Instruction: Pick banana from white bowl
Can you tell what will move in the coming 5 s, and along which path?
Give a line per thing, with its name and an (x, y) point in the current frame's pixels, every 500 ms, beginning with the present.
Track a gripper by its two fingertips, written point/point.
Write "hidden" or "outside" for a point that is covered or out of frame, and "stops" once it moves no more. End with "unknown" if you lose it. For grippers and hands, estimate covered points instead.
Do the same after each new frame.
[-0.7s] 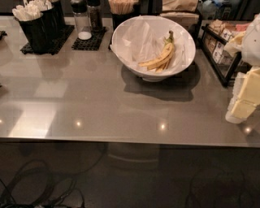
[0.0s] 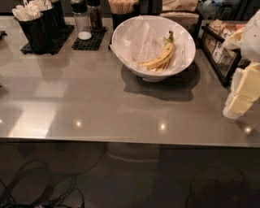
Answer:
robot gripper: (230, 115)/(224, 44) (198, 88)/(185, 35) (180, 74)/(167, 27) (169, 67)/(159, 20) (161, 67)/(152, 24) (154, 69)/(146, 33) (149, 63)/(144, 39) (145, 59)/(142, 43) (144, 61)/(140, 44) (144, 64)/(139, 48) (146, 68)/(139, 55)

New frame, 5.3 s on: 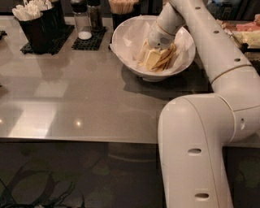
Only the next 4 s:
curved yellow banana: (162, 56) (161, 56) (162, 55) (162, 52) (162, 49) (167, 48) (175, 48) (190, 54) (200, 60)
robot gripper: (147, 69)/(139, 59) (147, 68)/(139, 59) (147, 65)/(142, 59) (149, 61)/(146, 52) (154, 53)/(151, 43) (163, 51)/(162, 38) (176, 52)/(178, 36) (191, 59)/(195, 41) (201, 65)/(206, 46)

